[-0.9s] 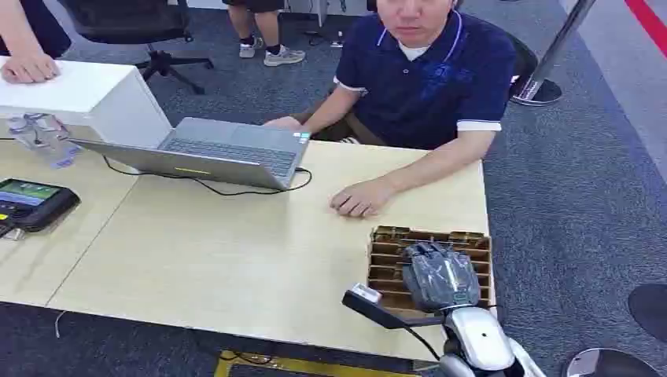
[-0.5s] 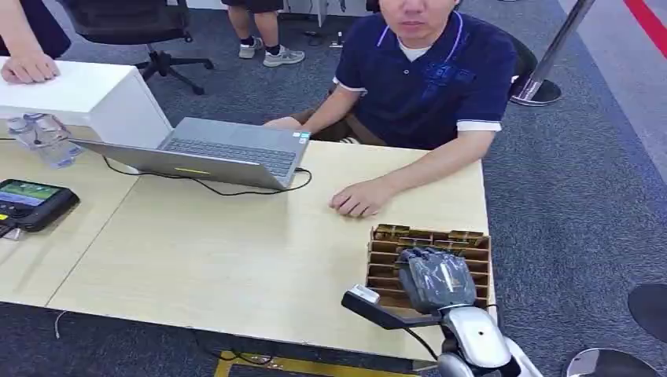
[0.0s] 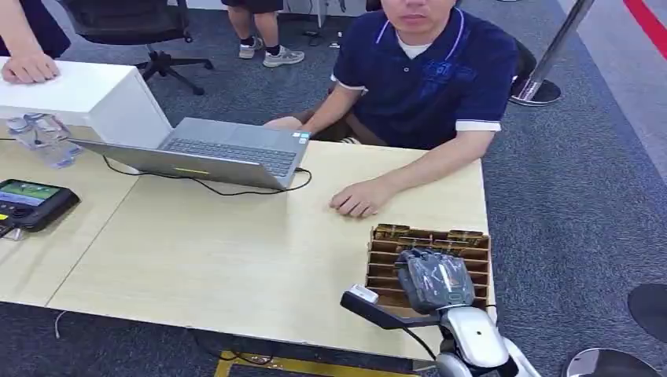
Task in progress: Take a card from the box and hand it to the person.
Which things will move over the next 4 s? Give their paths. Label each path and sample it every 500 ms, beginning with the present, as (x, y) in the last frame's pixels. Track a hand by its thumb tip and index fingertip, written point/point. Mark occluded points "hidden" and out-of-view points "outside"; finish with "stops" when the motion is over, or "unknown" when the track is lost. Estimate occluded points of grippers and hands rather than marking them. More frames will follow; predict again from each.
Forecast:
yellow printed card: (420, 250) (421, 254) (425, 256) (429, 258) (484, 230) (436, 215) (393, 193) (350, 172) (316, 155)
robot hand: (403, 257)/(407, 253) (406, 259)/(405, 254) (419, 256)/(416, 248) (432, 253)/(427, 242) (499, 221)/(508, 211) (455, 204)/(446, 193) (428, 193)/(433, 176) (400, 183)/(420, 160) (377, 174)/(410, 147)
seated person's left hand (as seen in image): (286, 124)/(265, 127) (281, 126)/(261, 128) (280, 126)/(261, 128) (279, 126)/(261, 128) (396, 178)/(370, 210) (412, 209)/(393, 246) (373, 188)/(365, 215) (334, 168)/(338, 184) (303, 151)/(316, 159)
seated person's right hand (as seen in image): (340, 197)/(331, 206) (340, 197)/(330, 206) (340, 197)/(331, 206) (340, 197)/(331, 206) (341, 197)/(331, 206) (341, 196)/(331, 206) (342, 188)/(336, 201) (344, 181)/(340, 197) (345, 175)/(343, 193)

